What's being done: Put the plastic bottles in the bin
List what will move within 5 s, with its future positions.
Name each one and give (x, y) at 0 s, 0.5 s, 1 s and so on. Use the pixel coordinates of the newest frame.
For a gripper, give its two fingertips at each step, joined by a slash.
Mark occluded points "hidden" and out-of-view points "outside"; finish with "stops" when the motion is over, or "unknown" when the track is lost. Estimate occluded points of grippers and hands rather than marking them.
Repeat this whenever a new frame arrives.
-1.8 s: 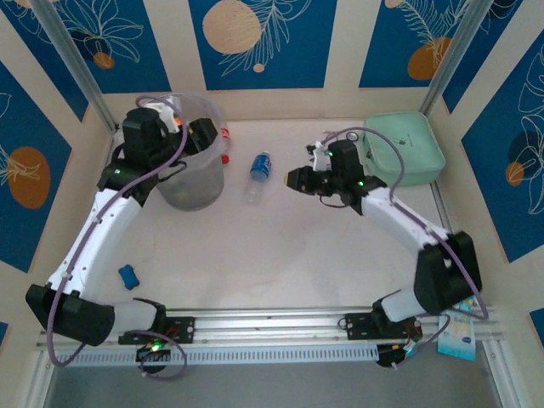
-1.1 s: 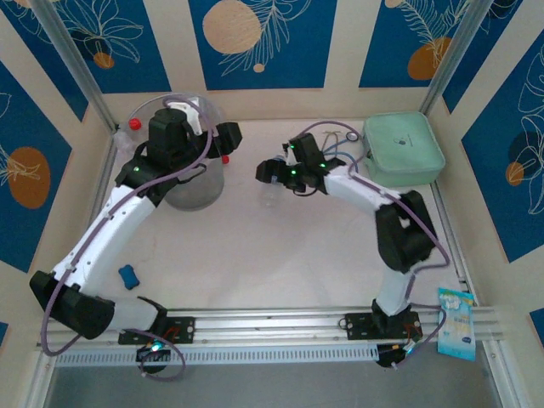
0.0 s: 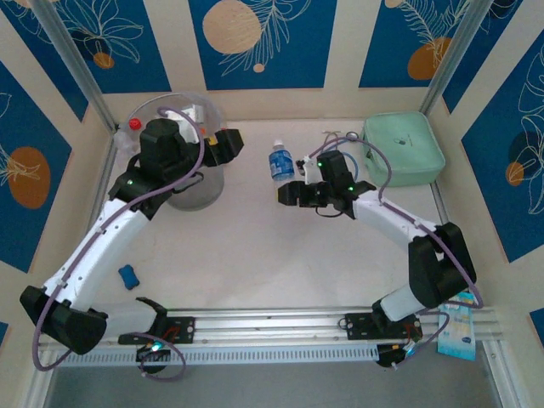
blue-label water bottle: (283, 172) (265, 179) (241, 158) (215, 130) (189, 102) (190, 112) (191, 122) (193, 133) stops
orange-label bottle: (173, 125) (173, 125) (173, 125) (173, 126) (173, 127) hidden hidden hidden (178, 134) hidden hidden
robot's left gripper: (216, 140)/(241, 135) (238, 154)/(263, 149) (256, 161)/(265, 159) (221, 117)/(231, 114) (168, 76)/(178, 71) (161, 83)/(173, 80) (173, 98)/(185, 97) (183, 114)/(194, 114) (189, 121)/(199, 120) (164, 116)/(195, 114) (174, 120)/(186, 119)
robot's right gripper: (277, 197)/(288, 197) (264, 208)/(269, 203) (261, 206)/(267, 200) (272, 194)/(287, 179) (288, 201)/(305, 191) (287, 201)/(304, 192) (286, 203)/(302, 194) (280, 202)/(296, 194) (277, 204)/(294, 196) (270, 208)/(287, 200) (267, 210)/(284, 201)

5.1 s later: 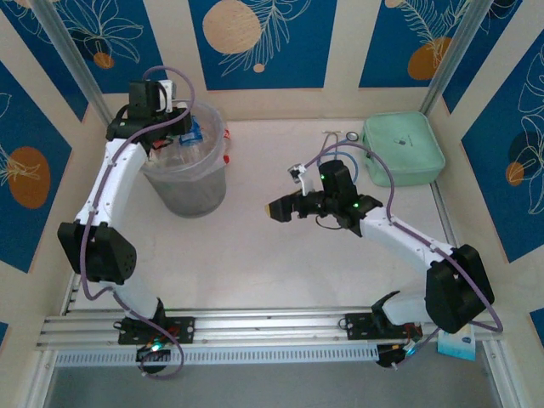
Coca-Cola bottle: (222, 137) (222, 137) (222, 137) (222, 137) (222, 137) (224, 137) (254, 125) (273, 122) (261, 135) (259, 144) (199, 109)
robot's left gripper: (174, 120)/(186, 119) (164, 118)/(186, 116) (155, 128)/(182, 125) (152, 136)/(180, 133) (151, 137)/(180, 134) (152, 137)/(180, 134) (153, 140)/(181, 136) (173, 128)/(197, 117) (231, 129)/(254, 121) (241, 121)/(251, 116) (191, 82)/(201, 75)
robot's right gripper: (268, 208)/(285, 199) (263, 158)/(277, 164) (230, 154)/(242, 161) (221, 155)/(233, 162) (219, 156)/(230, 163) (222, 160)/(229, 164) (246, 161)/(252, 163) (284, 162)/(289, 163) (282, 183)/(286, 181) (279, 194)/(283, 191) (282, 192)/(301, 184)

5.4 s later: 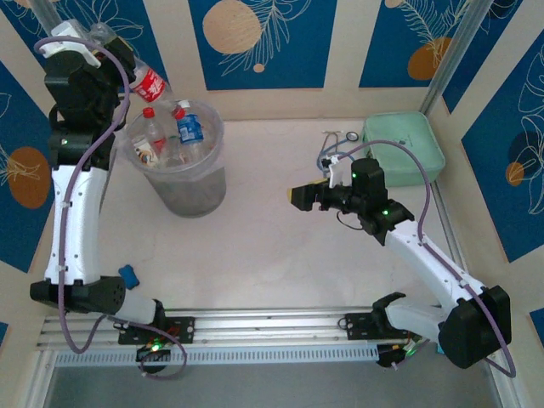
blue-label water bottle: (191, 134) (191, 134) (189, 130) (193, 128) (197, 127) (197, 127) (197, 127) (196, 127) (196, 127) (222, 127) (254, 127)
Coca-Cola bottle: (139, 73) (155, 109) (160, 123) (166, 129) (168, 127) (167, 127) (167, 127) (167, 127) (168, 127) (194, 127) (226, 126)
grey bin with plastic liner: (179, 158) (179, 158) (179, 158) (179, 158) (179, 158) (179, 158) (179, 158) (179, 158) (179, 158) (204, 157) (235, 156)
red-capped bottle with white label: (149, 143) (148, 145) (148, 148) (148, 150) (148, 150) (147, 149) (147, 148) (146, 148) (146, 146) (172, 145) (205, 143)
orange-label bottle: hidden hidden (184, 141) (185, 142) (185, 142) (185, 142) (185, 142) (185, 142) (185, 142) (211, 142) (242, 141)
robot's left gripper: (103, 52)/(117, 43) (128, 77)/(143, 73) (149, 97)/(163, 96) (160, 107)/(172, 106) (154, 105)/(180, 99) (152, 104)/(170, 100) (160, 119)/(167, 118) (145, 106)/(171, 100) (107, 126)/(114, 119) (128, 131)/(132, 126) (183, 129)/(187, 125)
robot's right gripper: (290, 191)/(309, 185) (293, 194)/(312, 189) (293, 194)/(313, 189) (293, 194)/(313, 189) (296, 197)/(317, 194) (296, 198)/(317, 196) (296, 199)/(316, 197) (294, 199)/(314, 197) (293, 199)/(313, 198) (293, 200)/(313, 198) (299, 197)/(321, 196)

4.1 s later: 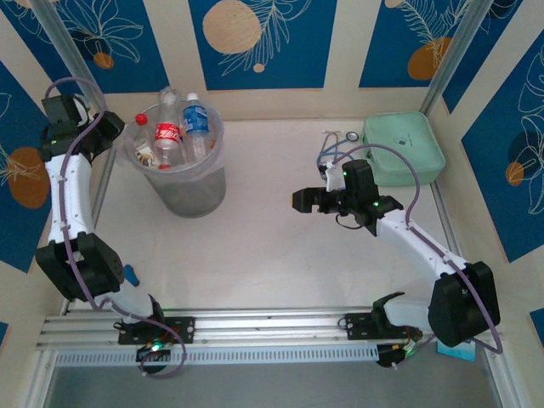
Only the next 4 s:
blue-label water bottle: (196, 127) (229, 127) (261, 127) (274, 127) stops
Coca-Cola bottle: (168, 127) (201, 126) (233, 125) (246, 125) stops
grey bin with plastic liner: (179, 158) (210, 157) (241, 156) (253, 156) stops
red-capped bottle with white label: (146, 146) (179, 144) (211, 143) (224, 142) stops
orange-label bottle: (185, 142) (217, 142) (248, 141) (261, 141) stops
robot's left gripper: (113, 130)/(119, 123) (133, 130)/(137, 125) (193, 128)/(197, 125) (189, 124)/(214, 114) (142, 188)/(175, 182) (155, 205)/(185, 204) (158, 196)/(187, 196) stops
robot's right gripper: (293, 199)/(313, 198) (293, 200)/(314, 198) (304, 196)/(326, 195) (325, 187)/(351, 189) (351, 192)/(380, 198) (345, 191)/(374, 191) (352, 188)/(381, 190) stops

